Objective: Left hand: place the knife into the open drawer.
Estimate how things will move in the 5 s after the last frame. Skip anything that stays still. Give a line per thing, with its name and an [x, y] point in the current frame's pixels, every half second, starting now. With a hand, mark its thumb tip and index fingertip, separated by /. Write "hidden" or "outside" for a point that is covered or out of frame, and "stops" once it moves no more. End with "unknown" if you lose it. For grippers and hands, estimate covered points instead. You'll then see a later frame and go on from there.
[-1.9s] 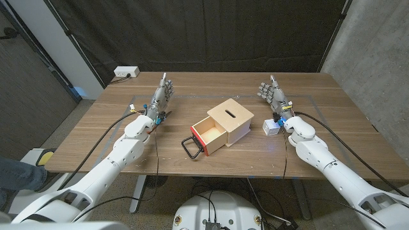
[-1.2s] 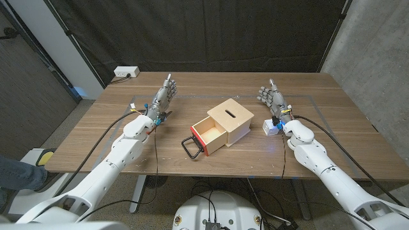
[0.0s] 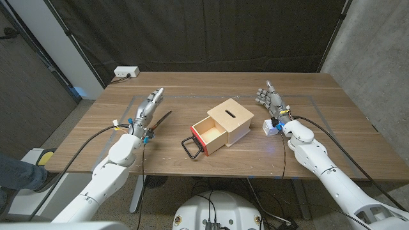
left robot hand: [162, 89]/[158, 91] [155, 96]/[151, 95] [149, 103]/[139, 101] [143, 110]/[126, 107] [139, 115]/[117, 110] [134, 118]/[111, 113] [133, 120]/[108, 114] [136, 121]/[107, 114] [139, 122]/[106, 113] [143, 122]/[111, 112] [144, 123]/[116, 112]
right robot hand: [268, 81]/[259, 89] [265, 82]/[256, 90] [262, 82]/[254, 91] [259, 83]/[251, 92] [258, 83]/[249, 92] stops

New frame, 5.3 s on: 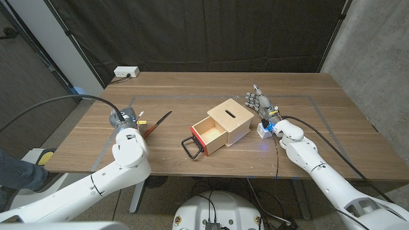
knife with red handle: [156, 126] [156, 126] [156, 126] [156, 126] [156, 126] [156, 125] [156, 124] [157, 123] [157, 120] [157, 118] [160, 112]
left robot hand: [143, 124]/[118, 114] [146, 125]/[125, 116] [149, 126]/[131, 119] [152, 127]/[137, 122] [153, 128]/[144, 123] [154, 128]/[149, 124] [154, 127]/[151, 124] [155, 125]/[151, 122] [155, 123]/[151, 119] [156, 120]/[151, 117] [159, 113]/[155, 110]

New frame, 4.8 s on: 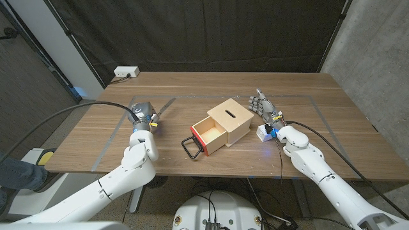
knife with red handle: [158, 115] [164, 105] [177, 98] [190, 97] [203, 98] [216, 98] [221, 106] [220, 110] [217, 114] [215, 116] [215, 118]
left robot hand: [157, 116]/[153, 113] [163, 107]/[160, 104] [175, 102]/[174, 98] [187, 102]/[187, 99] [199, 104]/[200, 100] [212, 106]/[213, 102] [216, 114]/[217, 109] [215, 118]/[216, 113] [212, 121]/[213, 116] [210, 123]/[212, 118] [211, 125]/[212, 120]

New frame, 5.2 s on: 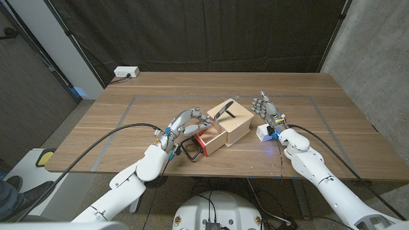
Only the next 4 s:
knife with red handle: [215, 118] [214, 118] [213, 133] stops
left robot hand: [212, 126]/[212, 121] [210, 124]/[212, 118] [210, 122]/[212, 118] [211, 120]/[211, 115] [209, 114]/[209, 108] [204, 107]/[202, 100] [198, 98]/[194, 91] [188, 90]/[184, 85] [180, 83]/[178, 83]
right robot hand: [262, 91]/[254, 99] [263, 91]/[254, 99] [263, 92]/[255, 99] [263, 91]/[254, 99] [262, 90]/[254, 97] [263, 86]/[255, 94] [265, 81]/[256, 89] [267, 76]/[258, 84] [270, 74]/[259, 82]

